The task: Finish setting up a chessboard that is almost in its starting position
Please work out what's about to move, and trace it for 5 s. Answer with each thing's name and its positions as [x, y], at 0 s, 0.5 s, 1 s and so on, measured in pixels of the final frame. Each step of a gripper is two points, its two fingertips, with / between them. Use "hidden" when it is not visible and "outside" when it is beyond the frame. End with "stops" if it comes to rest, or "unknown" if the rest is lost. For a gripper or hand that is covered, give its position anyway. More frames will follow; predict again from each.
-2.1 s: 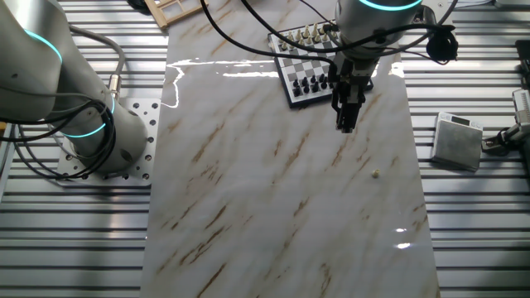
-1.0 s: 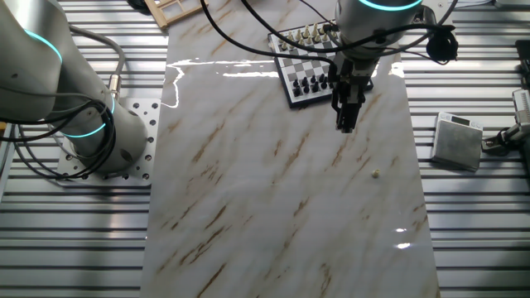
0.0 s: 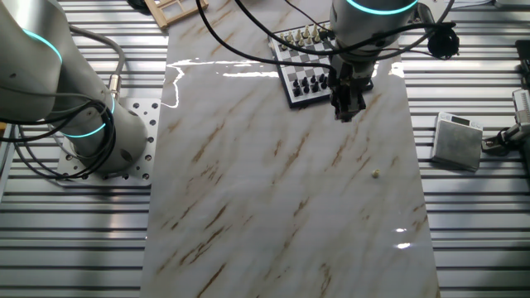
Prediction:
gripper: [334, 96]/[340, 119] [337, 107]/[337, 109] [337, 108]/[337, 108] [337, 108]/[337, 108] [337, 108]/[337, 108] [337, 108]/[337, 108] [354, 129]/[354, 129] [380, 152]/[380, 152] [383, 154]/[383, 154] [384, 154]/[384, 154] [380, 151]/[380, 151]

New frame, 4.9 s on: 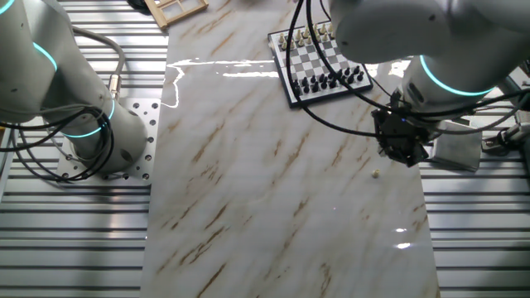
white chess rook: [375, 174] [375, 174] [375, 174] [375, 174] [375, 174] [375, 174] [375, 174] [375, 174] [375, 174] [376, 170] [376, 162]
gripper: [382, 152]/[382, 152] [381, 161]/[382, 162] [377, 160]/[387, 173] [374, 161]/[390, 182] [376, 163]/[388, 179] [374, 165]/[385, 179] [370, 165]/[380, 179] [371, 169]/[378, 178] [372, 169]/[377, 176] [374, 171]/[376, 174] [376, 164]/[378, 166]

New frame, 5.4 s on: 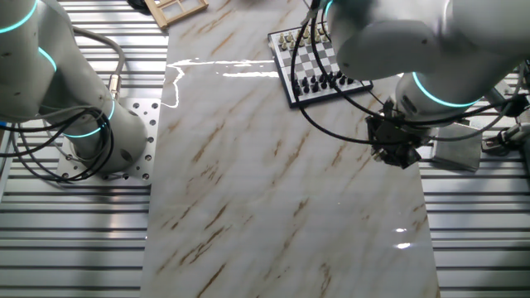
white chess rook: [377, 156] [377, 157] [378, 157] [383, 142] [385, 114] [386, 98] [385, 98] [382, 90] [376, 76] [372, 65] [370, 64]
gripper: [375, 155]/[377, 157] [376, 155]/[378, 158] [376, 156]/[378, 158] [381, 139]/[383, 141] [382, 106]/[384, 109] [382, 97]/[384, 99] [383, 97]/[385, 99] [379, 83]/[381, 85] [372, 66]/[373, 68] stops

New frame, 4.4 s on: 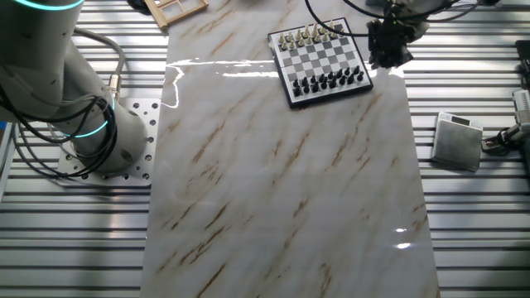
white chess rook: [372, 65] [371, 64] [370, 62] [361, 48] [355, 35] [353, 29] [352, 26] [351, 23] [347, 20] [344, 19] [342, 19]
gripper: [372, 66]/[374, 68] [372, 66]/[373, 69] [370, 62]/[372, 64] [358, 45]/[360, 48] [352, 31]/[353, 33] [351, 29]/[353, 31] [352, 30]/[353, 32] [351, 25]/[353, 27] [345, 19]/[347, 21] [342, 19]/[343, 21] [340, 19]/[341, 21]

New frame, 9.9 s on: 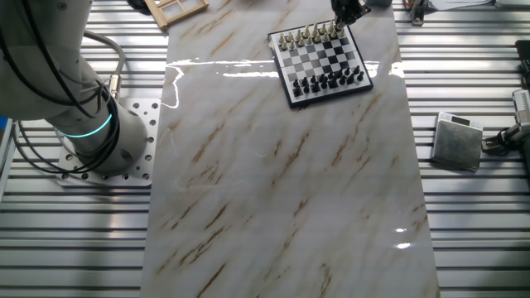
gripper: [338, 27]/[339, 29] [336, 25]/[341, 30] [336, 23]/[341, 28] [337, 19]/[342, 24] [348, 20]/[353, 25] [354, 22]/[354, 22] [354, 24]/[354, 24] [359, 48]/[359, 48] [359, 53]/[359, 53] [363, 58]/[363, 58] [376, 82]/[376, 82]

